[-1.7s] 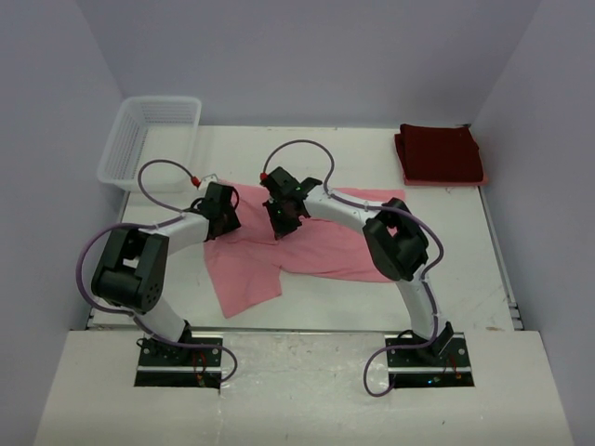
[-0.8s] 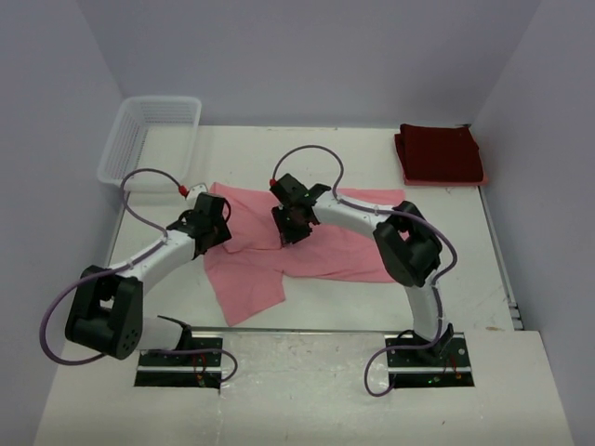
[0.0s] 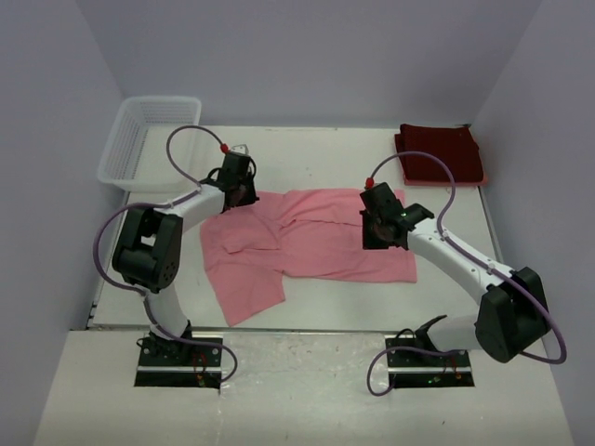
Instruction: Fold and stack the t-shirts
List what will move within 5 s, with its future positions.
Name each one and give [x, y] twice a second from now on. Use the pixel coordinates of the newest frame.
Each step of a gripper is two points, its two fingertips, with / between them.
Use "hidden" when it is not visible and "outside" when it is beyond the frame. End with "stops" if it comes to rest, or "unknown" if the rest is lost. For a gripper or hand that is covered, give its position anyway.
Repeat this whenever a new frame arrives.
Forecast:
pink t-shirt: [297, 242] [293, 236] [288, 231] [284, 230] stops
robot's left gripper: [252, 199]/[252, 199] [246, 190]/[246, 190] [245, 179]/[245, 179] [236, 182]/[236, 182] [233, 184]/[233, 184] [234, 185]/[234, 185] [235, 186]/[235, 186] [235, 191]/[247, 188] [225, 202]/[235, 197] [222, 270]/[228, 267] [212, 302]/[223, 296]
robot's right gripper: [367, 245]/[367, 245] [374, 245]/[374, 245] [380, 251]/[384, 252] [382, 263]/[398, 267] [382, 264]/[397, 273] [386, 266]/[394, 271] [389, 266]/[389, 266] [393, 258]/[393, 258] [386, 253]/[386, 253] [378, 255]/[378, 255] [375, 253]/[375, 253]

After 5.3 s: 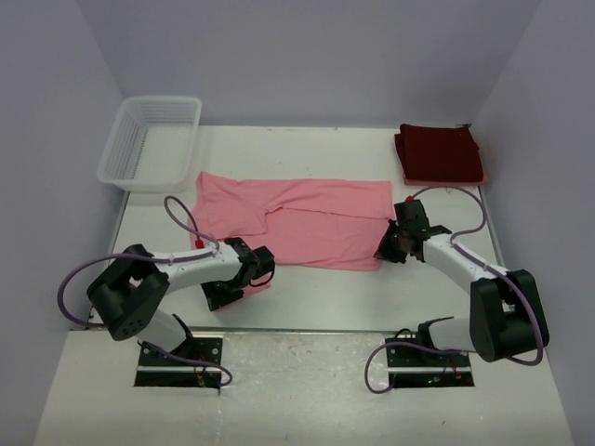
pink t-shirt: [280, 230] [280, 230] [280, 230] [281, 230] [282, 230] [284, 230] [287, 230] [291, 226] [294, 219] [296, 211] [296, 212]
robot's left gripper: [210, 307]/[221, 302] [217, 307]/[223, 305] [215, 310]/[223, 306] [222, 308]/[225, 306] [227, 306]/[227, 306] [244, 293]/[244, 293] [223, 276]/[223, 276] [217, 265]/[217, 265] [216, 208]/[216, 208] [217, 182]/[217, 182] [219, 180]/[219, 180]
robot's right gripper: [375, 255]/[375, 255] [375, 254]/[375, 254] [375, 254]/[375, 254] [373, 254]/[373, 254] [374, 252]/[374, 252] [387, 252]/[387, 252] [398, 252]/[398, 252] [400, 252]/[400, 252] [393, 234]/[393, 234] [403, 216]/[403, 216] [395, 214]/[395, 214]

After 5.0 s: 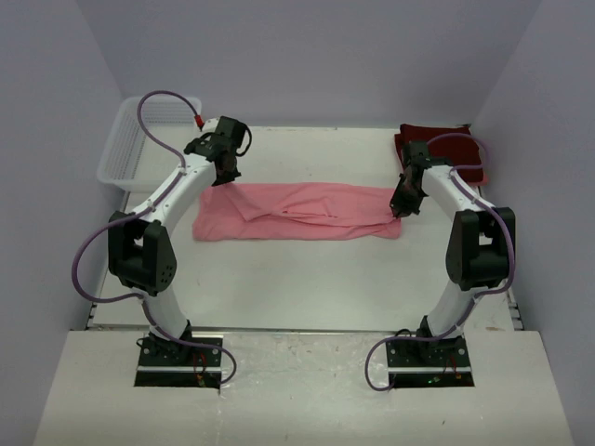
robot's left gripper: [221, 180]/[221, 180] [213, 176]/[214, 176] [205, 171]/[223, 165] [219, 216]/[230, 211] [220, 214]/[232, 209] [217, 226]/[228, 222] [226, 226]/[239, 220] [247, 222]/[261, 217] [254, 219]/[264, 214] [261, 209]/[261, 209] [269, 183]/[276, 181]
robot's right gripper: [396, 216]/[396, 216] [390, 206]/[392, 207] [386, 196]/[401, 201] [383, 227]/[399, 233] [387, 225]/[397, 229] [396, 240]/[396, 240] [395, 245]/[395, 245] [391, 241]/[394, 242] stops

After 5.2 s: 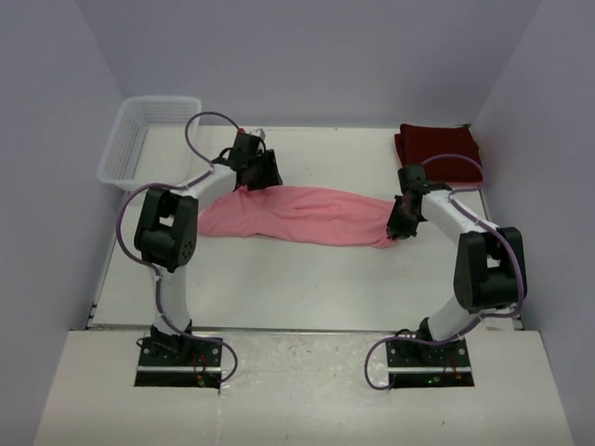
pink t-shirt: [298, 216] [298, 216] [299, 216] [299, 215] [298, 223] [294, 230] [288, 232] [287, 232] [288, 232] [289, 229] [284, 224]
robot's left gripper: [267, 186]/[282, 183] [245, 191]/[263, 187] [239, 204]/[246, 202] [240, 204]/[240, 204] [242, 191]/[242, 191] [257, 172]/[257, 172] [280, 163]/[286, 162] [273, 137]/[284, 137] [293, 171]/[295, 171] [288, 176]/[290, 177] [290, 163]/[300, 164]
robot's right gripper: [389, 236]/[392, 238] [389, 228]/[395, 230] [385, 221]/[385, 221] [367, 227]/[367, 227] [358, 238]/[358, 238] [319, 290]/[319, 290] [279, 296]/[279, 296] [307, 250]/[316, 247] [331, 272]/[331, 272] [321, 287]/[321, 287] [305, 294]/[305, 294]

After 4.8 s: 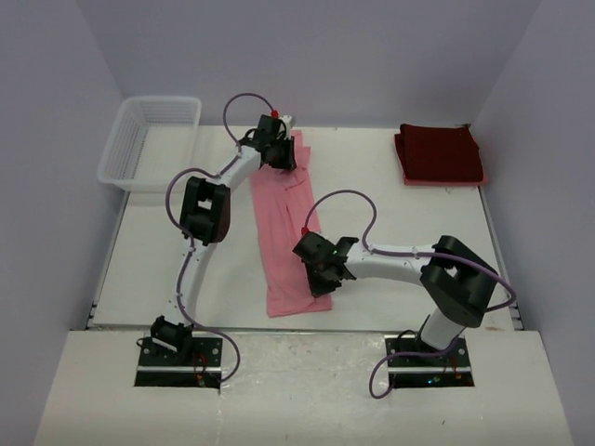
pink t-shirt: [289, 226] [278, 223] stops
robot's left gripper: [292, 168]/[295, 168] [277, 159]/[292, 160] [255, 167]/[273, 165] [240, 263]/[255, 259] [238, 285]/[253, 280] [238, 292]/[253, 288] [247, 309]/[260, 307] [254, 300]/[268, 299] [255, 303]/[266, 302] [257, 307]/[265, 307] [261, 307]/[261, 307]
robot's right gripper: [315, 295]/[315, 295] [303, 287]/[303, 287] [303, 262]/[320, 257] [323, 305]/[334, 303] [312, 304]/[322, 304] [314, 300]/[315, 300] stops

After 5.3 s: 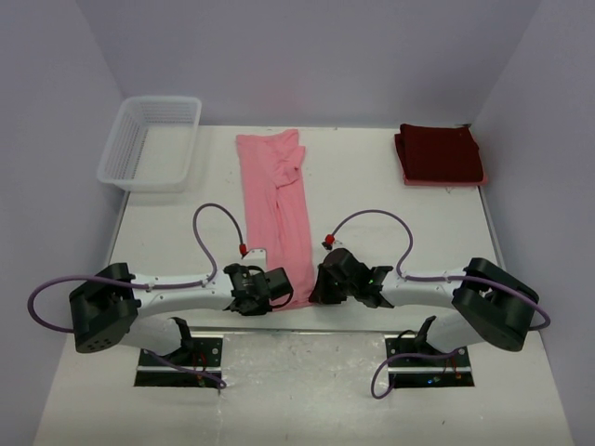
pink t-shirt: [277, 220] [277, 220] [276, 221] [275, 222] [275, 224] [276, 225] [279, 231] [283, 232] [281, 212] [281, 205] [280, 204]
robot's left gripper: [257, 308]/[258, 308] [256, 308]/[256, 308] [256, 309]/[256, 309] [252, 310]/[252, 310] [247, 313]/[247, 313] [247, 315]/[247, 315] [247, 318]/[247, 318] [261, 307]/[261, 307] [249, 249]/[249, 249] [252, 216]/[252, 216] [245, 206]/[251, 205]
robot's right gripper: [310, 299]/[310, 299] [310, 299]/[310, 299] [308, 300]/[308, 300] [311, 299]/[311, 299] [314, 297]/[314, 297] [320, 301]/[320, 301] [320, 317]/[320, 317] [332, 306]/[332, 306] [316, 234]/[316, 234] [309, 210]/[309, 210] [300, 199]/[309, 197]

